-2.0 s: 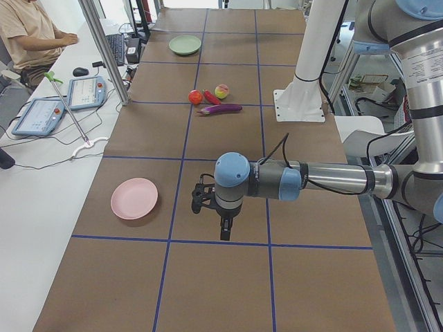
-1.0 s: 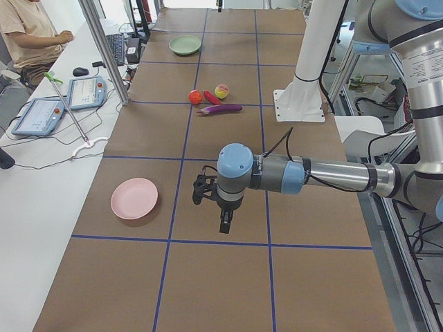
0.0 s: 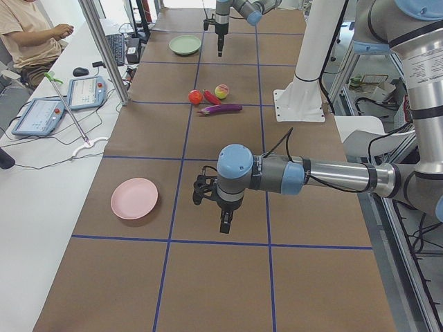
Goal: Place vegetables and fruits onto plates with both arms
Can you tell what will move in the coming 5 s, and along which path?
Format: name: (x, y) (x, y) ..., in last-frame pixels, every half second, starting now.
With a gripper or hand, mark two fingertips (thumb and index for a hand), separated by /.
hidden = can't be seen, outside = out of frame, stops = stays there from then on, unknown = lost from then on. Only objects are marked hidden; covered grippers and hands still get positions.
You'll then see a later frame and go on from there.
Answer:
yellow-pink peach: (221, 91) (221, 91) (221, 91) (221, 91) (221, 91) (211, 79) (198, 62) (186, 44) (189, 44) (193, 44) (195, 44)
hand on the left: (68, 26)/(73, 28) (61, 21)/(65, 20) outside outside outside outside outside outside outside outside outside
robot's right gripper: (219, 57)/(220, 50) (221, 82)/(222, 74) (220, 92)/(222, 84) (220, 95)/(222, 87) (218, 96)/(220, 88) (210, 87)/(212, 80) (193, 62)/(193, 55) (185, 48)/(184, 42) stops

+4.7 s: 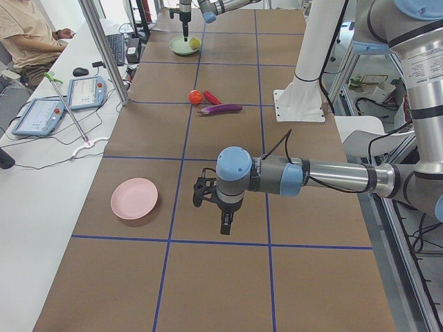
round red fruit: (195, 97) (195, 97) (195, 97) (195, 97) (195, 97) (194, 95) (189, 89) (185, 83) (180, 70) (178, 51) (183, 48)
hand on the left: outside outside outside (61, 52)/(63, 56) (46, 64)/(47, 69) (37, 72)/(38, 79) (38, 74)/(41, 80) (40, 76)/(44, 82) stops
hand on the right: (66, 30)/(73, 33) outside outside outside outside (77, 26)/(82, 24) (67, 40)/(71, 40) (56, 54)/(60, 55) (49, 64)/(54, 66) stops
robot's right gripper: (186, 43)/(185, 37) (187, 51)/(186, 45) (193, 72)/(190, 67) (197, 91)/(194, 82) (196, 98)/(193, 87) (198, 100)/(194, 89) (198, 102)/(194, 91) (194, 97)/(190, 88) (181, 74)/(176, 66) (181, 48)/(175, 43) (185, 43)/(177, 38)

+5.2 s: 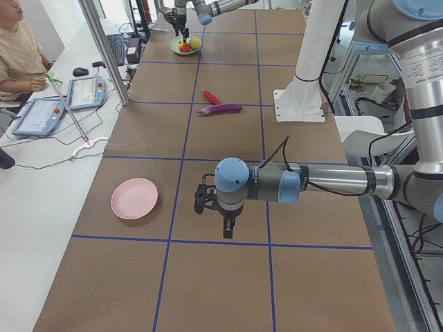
purple eggplant: (221, 109) (221, 109) (221, 109) (221, 109) (221, 109) (221, 109) (214, 109) (203, 109) (193, 109) (171, 135) (143, 174)
hand on the left: (44, 77)/(47, 83) (44, 77)/(47, 83) (44, 77)/(47, 83) (44, 77)/(47, 83) (44, 77)/(47, 83) (44, 77)/(47, 83) (35, 68)/(37, 72) (22, 54)/(22, 55) (9, 41)/(6, 38) (4, 30)/(2, 26) (3, 22)/(3, 15)
robot's left gripper: (228, 233)/(231, 208) (210, 220)/(216, 196) (180, 186)/(189, 165) (181, 154)/(187, 137) (202, 134)/(204, 120) (218, 117)/(217, 105) (229, 115)/(228, 105) (225, 113)/(225, 108) (206, 112)/(207, 107) (175, 134)/(179, 130) (145, 181)/(151, 176)
robot's right gripper: (185, 44)/(178, 38) (183, 42)/(179, 37) (188, 29)/(186, 24) (206, 18)/(204, 14) (216, 14)/(214, 9) stops

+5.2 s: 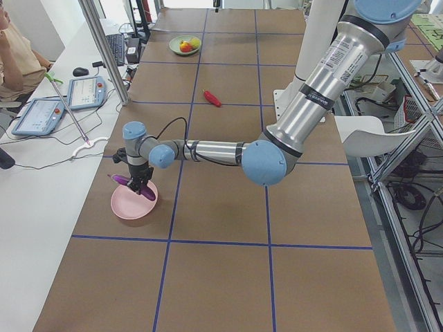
red chili pepper: (212, 98) (212, 98) (212, 98) (212, 98) (212, 98) (212, 98) (208, 98) (195, 93) (173, 113) (150, 145) (134, 178)
hand on the left: (2, 19)/(3, 12) (2, 24)/(2, 17) (3, 30)/(1, 23) (4, 28)/(2, 20) (6, 25)/(5, 17) (7, 23)/(8, 16) (11, 30)/(13, 25) (25, 49)/(28, 50) (36, 66)/(39, 70) (42, 76)/(46, 81) (43, 76)/(47, 81)
robot's left gripper: (139, 194)/(145, 189) (128, 201)/(142, 190) (144, 164)/(152, 150) (188, 120)/(192, 108) (205, 102)/(210, 91) (206, 101)/(211, 92) (204, 100)/(207, 96) (191, 95)/(193, 91) (166, 113)/(169, 109) (140, 149)/(144, 145) (125, 181)/(130, 177)

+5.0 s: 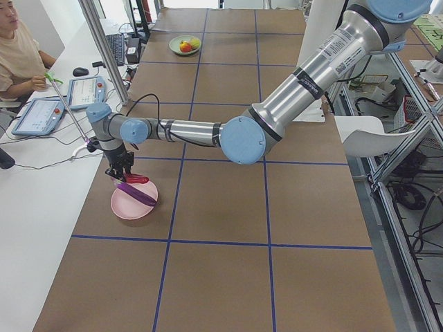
red chili pepper: (134, 178) (133, 190) (132, 202) (131, 210) stops
robot's left gripper: (125, 181)/(130, 177) (124, 197)/(129, 191) (118, 197)/(131, 182) (125, 187)/(138, 172) (147, 201)/(157, 180) (178, 217)/(186, 194) (198, 234)/(204, 210) (202, 240)/(207, 215) (201, 240)/(207, 214) (205, 240)/(210, 214) (206, 238)/(211, 212)

